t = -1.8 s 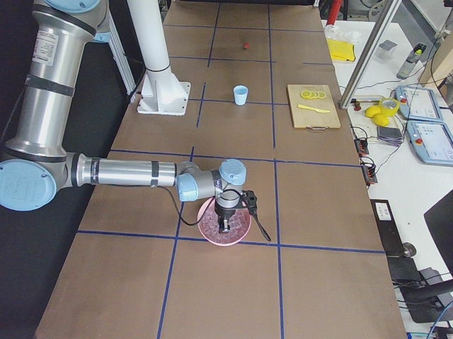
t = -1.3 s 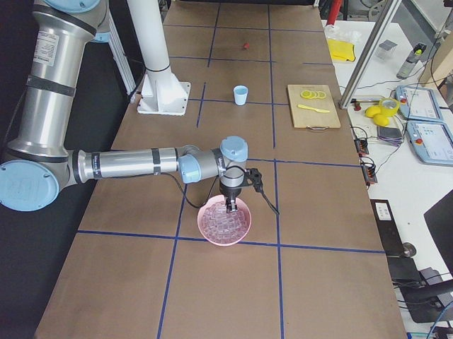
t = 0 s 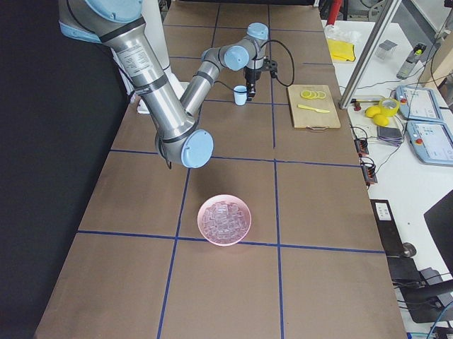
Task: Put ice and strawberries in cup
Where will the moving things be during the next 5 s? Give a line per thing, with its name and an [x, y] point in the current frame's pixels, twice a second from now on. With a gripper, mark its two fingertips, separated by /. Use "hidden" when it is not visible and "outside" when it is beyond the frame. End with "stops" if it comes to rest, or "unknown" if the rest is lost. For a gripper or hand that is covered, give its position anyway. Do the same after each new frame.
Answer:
clear ice cube: [251, 99] [247, 94] [244, 89] hidden hidden hidden hidden hidden hidden hidden hidden
right gripper: [249, 100]/[252, 97] [246, 96]/[249, 93] [243, 91]/[245, 88] [242, 89]/[243, 86] [244, 90]/[245, 86] [250, 91]/[251, 88] [256, 93]/[257, 89] [261, 95]/[262, 92] [263, 101]/[264, 97] [264, 105]/[265, 101] [264, 105]/[265, 102]
left gripper: outside outside outside outside outside outside outside [251, 32]/[252, 29] [247, 39]/[248, 37] [245, 45]/[246, 42] [246, 48]/[246, 45]

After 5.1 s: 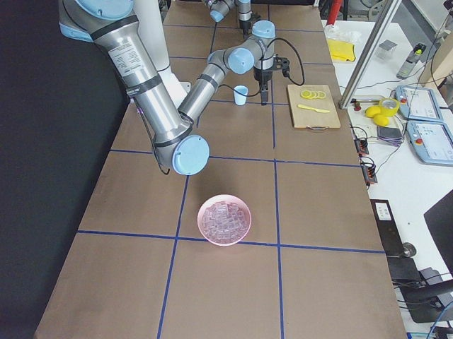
red strawberry: hidden hidden hidden hidden hidden hidden hidden [251, 51] [248, 63] [245, 76] [243, 87]
right gripper: [264, 105]/[265, 102] [264, 105]/[266, 102] [265, 105]/[266, 102] [265, 105]/[266, 102] [264, 105]/[266, 101] [265, 106]/[266, 103] [268, 117]/[270, 113] [273, 139]/[276, 135] [273, 161]/[277, 157] [274, 183]/[278, 179] [274, 202]/[279, 198]
left gripper: [246, 48]/[246, 45] [246, 48]/[246, 45] [246, 48]/[246, 46] [246, 48]/[246, 46] [246, 48]/[246, 45] [248, 46]/[248, 44] [250, 46]/[251, 44] [251, 52]/[252, 50] [248, 65]/[249, 63] [245, 78]/[246, 76] [242, 88]/[244, 86]

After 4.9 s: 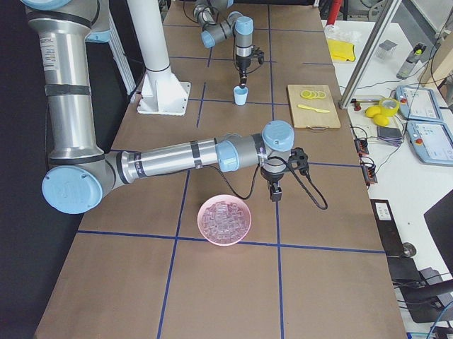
right gripper: [274, 201]/[279, 198] [275, 203]/[279, 200] [273, 211]/[277, 207] [265, 229]/[267, 224] [261, 236]/[263, 231] stops
left gripper: [242, 88]/[243, 86] [243, 87]/[245, 84] [246, 80]/[248, 76] [252, 62]/[254, 59] [263, 41]/[264, 38] [263, 19]/[265, 17] [262, 6]/[263, 4] outside outside outside outside

